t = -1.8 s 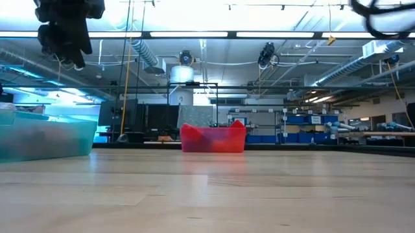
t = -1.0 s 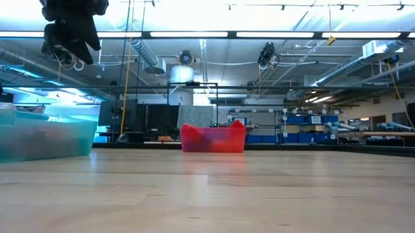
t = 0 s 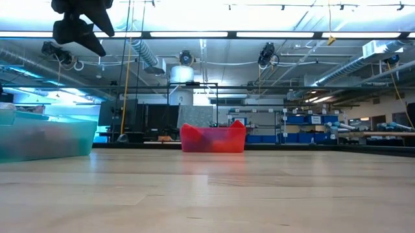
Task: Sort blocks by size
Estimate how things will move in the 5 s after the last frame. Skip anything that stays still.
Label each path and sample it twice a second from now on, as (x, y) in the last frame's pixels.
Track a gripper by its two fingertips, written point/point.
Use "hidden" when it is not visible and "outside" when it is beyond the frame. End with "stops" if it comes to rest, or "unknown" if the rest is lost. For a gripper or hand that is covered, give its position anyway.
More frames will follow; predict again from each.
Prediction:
orange block: hidden hidden hidden (227, 153) (223, 153) (217, 153) (217, 153) (217, 153) (218, 153) (202, 134) (148, 95)
robot's left gripper: (105, 55)/(113, 36) (102, 55)/(110, 35) (102, 55)/(110, 35) (108, 52)/(117, 32) (130, 33)/(135, 7) (130, 33)/(135, 7) (161, 63)/(166, 43) (201, 119)/(214, 107) (210, 159)/(221, 162) (215, 153)/(222, 154) (149, 102)/(155, 96)
robot's right gripper: outside outside outside (358, 67)/(366, 73) (305, 77)/(310, 80) (227, 61)/(242, 79) (263, 90)/(276, 101) (313, 122)/(320, 128) (340, 121)/(345, 130) stops

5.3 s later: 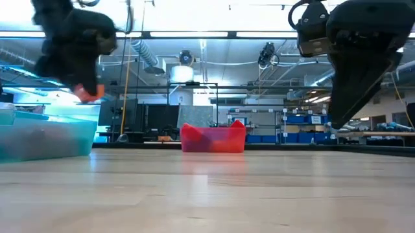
orange block: (89, 93) (44, 100) (43, 100) hidden hidden hidden hidden hidden hidden hidden hidden
robot's left gripper: (90, 102)/(97, 97) (42, 108)/(49, 107) (39, 108)/(46, 108) (47, 107)/(52, 107) (51, 106)/(50, 108) (90, 90)/(84, 85) (128, 77)/(125, 69) (138, 72)/(139, 64) (147, 60)/(148, 49) (146, 45)/(151, 36) (129, 43)/(125, 29)
robot's right gripper: (331, 121)/(334, 128) (314, 116)/(319, 126) (296, 108)/(309, 124) (293, 107)/(312, 125) (293, 108)/(311, 125) (310, 107)/(310, 122) (288, 106)/(283, 119) (320, 78)/(309, 93) (326, 67)/(316, 82) (330, 59)/(318, 74) (330, 59)/(318, 75)

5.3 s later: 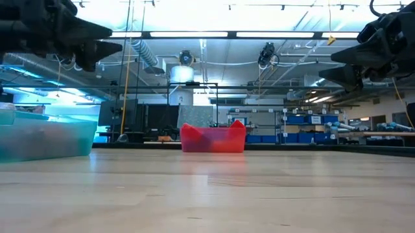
robot's left gripper: (122, 47)/(112, 33) (108, 28)/(95, 13) (99, 43)/(73, 28) stops

